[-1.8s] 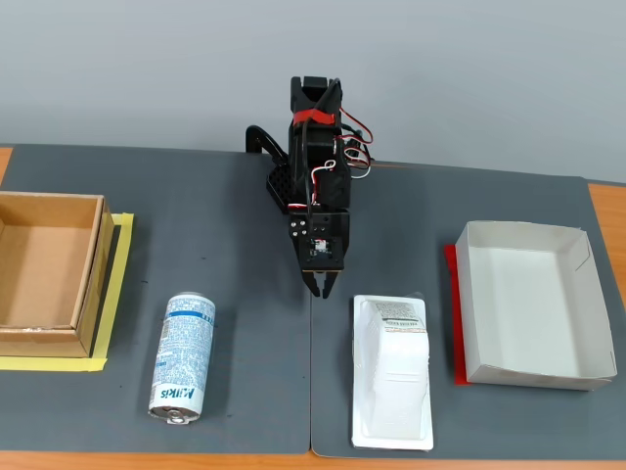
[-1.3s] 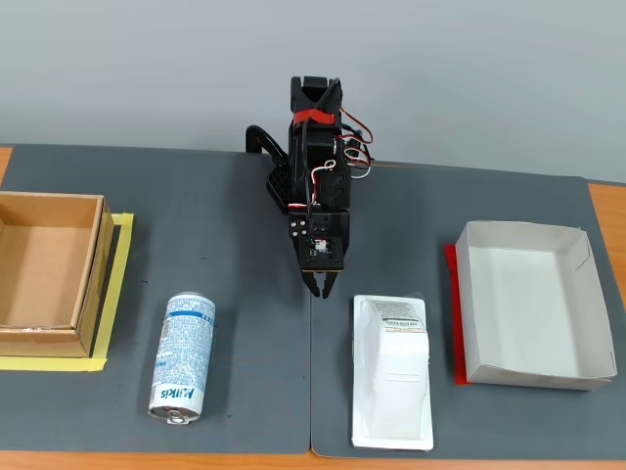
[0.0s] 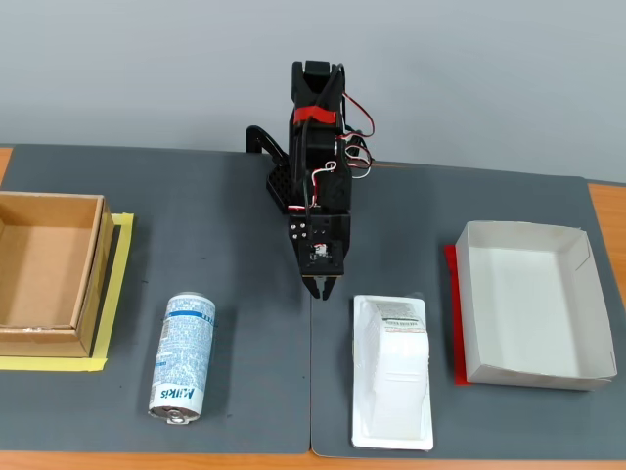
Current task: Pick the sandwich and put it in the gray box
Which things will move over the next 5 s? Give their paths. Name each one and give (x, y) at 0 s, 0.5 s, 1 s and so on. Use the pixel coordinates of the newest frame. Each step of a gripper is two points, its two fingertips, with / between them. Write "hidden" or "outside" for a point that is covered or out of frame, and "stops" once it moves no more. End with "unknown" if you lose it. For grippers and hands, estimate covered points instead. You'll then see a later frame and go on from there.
gripper: (319, 298)/(319, 298) (349, 294)/(348, 294) (390, 305)/(390, 306) (423, 316)/(423, 316) (429, 321)/(429, 321) (408, 329)/(407, 329) (394, 313)/(373, 313) (408, 306)/(374, 314) (414, 329)/(381, 339) (420, 337)/(387, 347) (431, 327)/(400, 339)

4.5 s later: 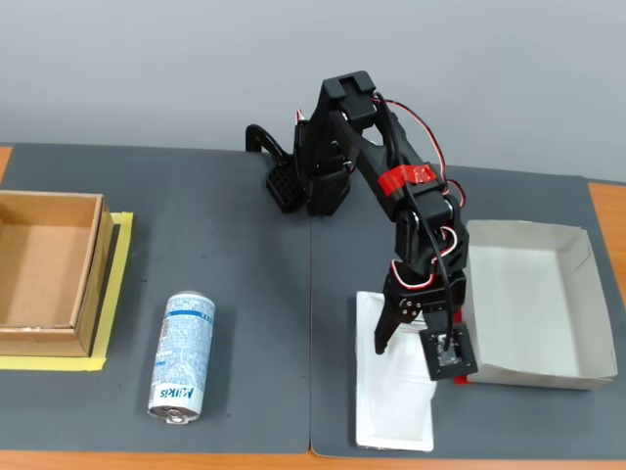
white packaged sandwich: (395, 370) (398, 369) (395, 371) (395, 372) (388, 380) (390, 379) (415, 373) (479, 327) (533, 289) (553, 292) (573, 295)
gripper: (420, 337)/(387, 347) (431, 327)/(400, 339) (432, 327)/(401, 338) (423, 328)/(392, 339) (397, 341)/(366, 348) (395, 342)/(384, 344) (423, 327)/(412, 331) (468, 280)/(458, 286) (511, 245)/(502, 251) (557, 245)/(551, 253) (576, 254)/(571, 262)

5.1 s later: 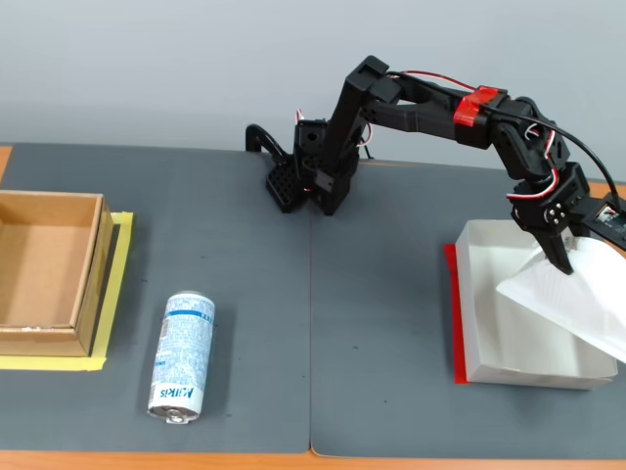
white packaged sandwich: (577, 296) (573, 297) (562, 298) (556, 299) stops
gripper: (576, 256)/(571, 264) (576, 257)/(568, 269) (578, 256)/(558, 286) (577, 256)/(558, 286) (560, 272)/(544, 290) (488, 288)/(487, 288) (410, 275)/(410, 275) (359, 275)/(359, 275) (335, 280)/(335, 280) (331, 282)/(331, 283) (328, 289)/(327, 289)

